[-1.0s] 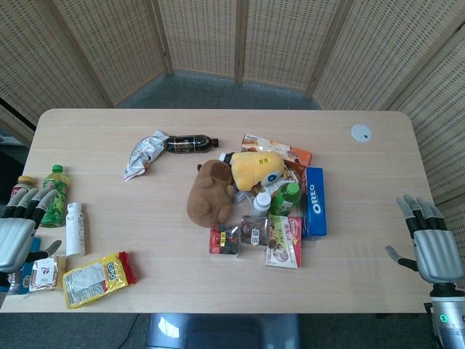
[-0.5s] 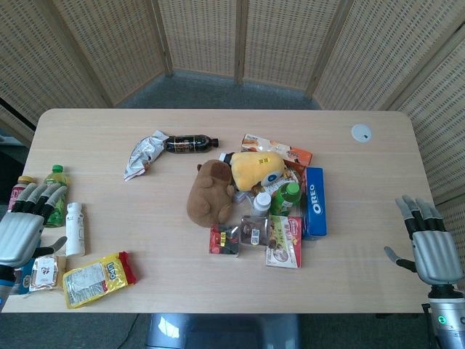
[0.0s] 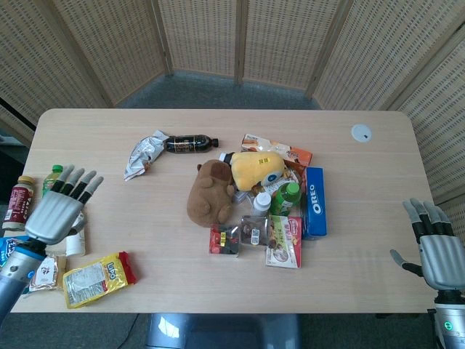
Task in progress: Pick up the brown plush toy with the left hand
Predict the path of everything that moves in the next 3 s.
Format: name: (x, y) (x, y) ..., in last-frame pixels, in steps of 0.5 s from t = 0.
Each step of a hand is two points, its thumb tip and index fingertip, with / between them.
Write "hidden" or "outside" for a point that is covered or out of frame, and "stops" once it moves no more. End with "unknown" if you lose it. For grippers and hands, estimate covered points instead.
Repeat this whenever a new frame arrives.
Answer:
brown capybara plush toy: (211, 193) (211, 193) (211, 193) (209, 191) (204, 188) (188, 174) (164, 152)
left robot hand: (85, 220)/(102, 178) (138, 209)/(168, 174) (178, 210)/(202, 174) (189, 211)/(211, 177) (185, 206)/(203, 177) (168, 195)/(183, 166) (142, 183)/(154, 148)
right robot hand: (392, 251)/(405, 202) (412, 257)/(431, 208) (424, 260)/(447, 211) (427, 261)/(452, 212) (426, 261)/(450, 212) (421, 260)/(444, 211) (413, 260)/(433, 211)

